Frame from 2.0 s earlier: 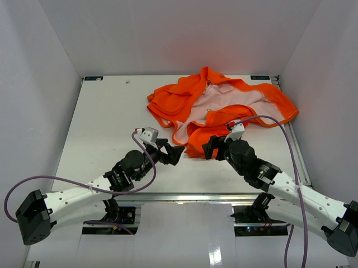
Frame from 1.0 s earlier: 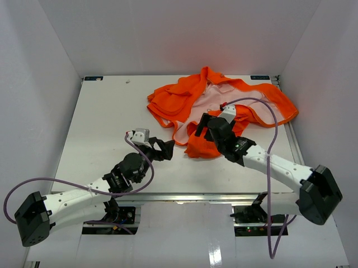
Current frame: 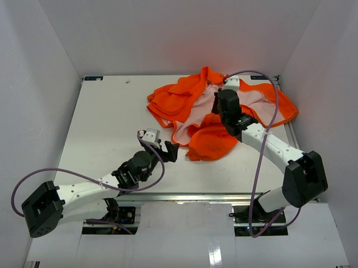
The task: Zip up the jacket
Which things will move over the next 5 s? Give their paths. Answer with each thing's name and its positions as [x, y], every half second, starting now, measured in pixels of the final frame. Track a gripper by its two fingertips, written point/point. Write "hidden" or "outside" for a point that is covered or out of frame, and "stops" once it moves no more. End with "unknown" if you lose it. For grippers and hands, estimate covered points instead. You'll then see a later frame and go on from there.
orange jacket with pink lining: [218, 111] [218, 112] [220, 119] [220, 121] [220, 121] [220, 123] [221, 127] [223, 129] stops
robot's left gripper: [162, 139]/[178, 143] [181, 140]/[197, 145] [214, 168]/[222, 175] [202, 143]/[215, 151] [215, 132]/[226, 137] [225, 138]/[227, 138] [224, 152]/[224, 152] [208, 164]/[218, 170] [219, 139]/[228, 146] [237, 146]/[241, 155] [242, 154]/[244, 163]
robot's right gripper: [217, 100]/[217, 100] [223, 110]/[230, 111] [232, 121]/[242, 123] [229, 131]/[239, 134] [238, 134]/[248, 138] [240, 135]/[250, 139] [233, 138]/[242, 142] [231, 152]/[238, 155] [235, 150]/[242, 155] [250, 139]/[256, 144] [250, 140]/[258, 144]

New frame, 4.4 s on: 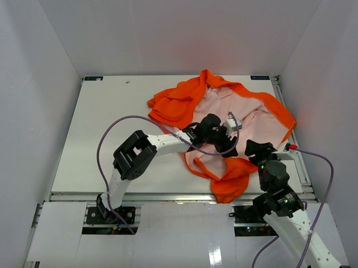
orange jacket with pink lining: [223, 130] [223, 130] [223, 130] [222, 129] [218, 125] [216, 123] [214, 122] stops
robot's left gripper: [232, 145]/[237, 154] [241, 153]/[243, 161] [248, 161]/[248, 168] [237, 160]/[237, 160] [213, 133]/[213, 133] [210, 128]/[210, 128] [204, 141]/[204, 141] [202, 146]/[202, 146] stops
robot's right gripper: [248, 140]/[255, 145] [250, 140]/[257, 144] [251, 140]/[258, 144] [252, 141]/[258, 145] [233, 142]/[240, 144] [226, 147]/[233, 149] [224, 128]/[231, 130] [217, 128]/[225, 128] [225, 137]/[234, 139] [199, 151]/[211, 149] [193, 161]/[204, 158]

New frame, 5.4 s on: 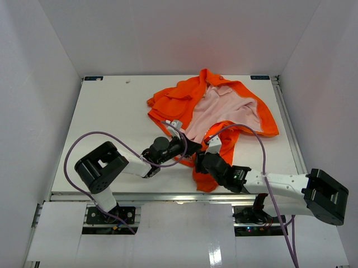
robot's left gripper: [202, 145]/[202, 145] [200, 147]/[200, 147] [199, 147]/[199, 147] [198, 149]/[199, 149] [198, 152]/[203, 156] [198, 155]/[204, 161] [201, 159]/[204, 162] stops
robot's right gripper: [194, 160]/[204, 158] [194, 160]/[203, 158] [193, 159]/[198, 158] [201, 160]/[201, 160] [204, 160]/[204, 160] [205, 161]/[205, 161] [204, 162]/[204, 162] [204, 163]/[209, 161] [200, 163]/[207, 159] stops

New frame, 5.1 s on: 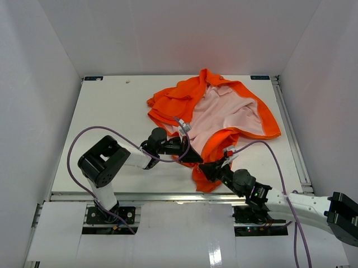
robot's left gripper: [203, 160]/[203, 160] [201, 159]/[201, 159] [200, 160]/[200, 160] [199, 159]/[199, 159] [195, 145]/[200, 149] [171, 108]/[181, 110] [174, 116]/[183, 118] [166, 135]/[175, 137] [165, 124]/[177, 125] [156, 127]/[166, 123] [163, 123]/[169, 121]
robot's right gripper: [199, 165]/[201, 164] [199, 166]/[200, 165] [196, 167]/[198, 166] [196, 165]/[196, 165] [197, 165]/[197, 165] [202, 160]/[202, 160] [205, 157]/[205, 157] stops

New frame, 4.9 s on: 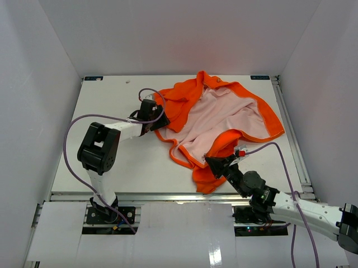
orange jacket with pink lining: [214, 123] [213, 123] [212, 126] [211, 131] stops
robot's left gripper: [161, 125]/[169, 122] [165, 116]/[165, 116] [154, 116]/[154, 116] [146, 141]/[156, 139] [157, 134]/[166, 137] [156, 140]/[162, 143] [157, 150]/[162, 153] [156, 147]/[162, 151] [160, 153]/[162, 154] [160, 150]/[162, 151] [160, 151]/[166, 153]

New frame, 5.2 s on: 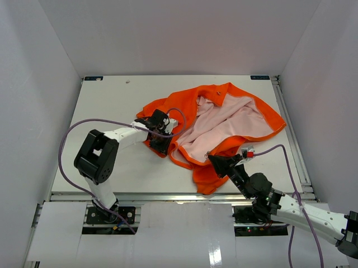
orange jacket with pink lining: [211, 131] [211, 131] [211, 131] [208, 136] [206, 138] [204, 139] stops
robot's left gripper: [161, 152]/[166, 154] [162, 151]/[162, 151] [170, 141]/[170, 141] [176, 139]/[176, 139] [176, 141]/[176, 141] [177, 145]/[177, 145] [177, 147]/[177, 147] stops
robot's right gripper: [209, 155]/[209, 155] [209, 155]/[209, 155] [205, 157]/[205, 157] [194, 160]/[194, 160] [187, 160]/[187, 160] [180, 156]/[180, 156] [178, 157]/[178, 157] [179, 156]/[179, 156] stops

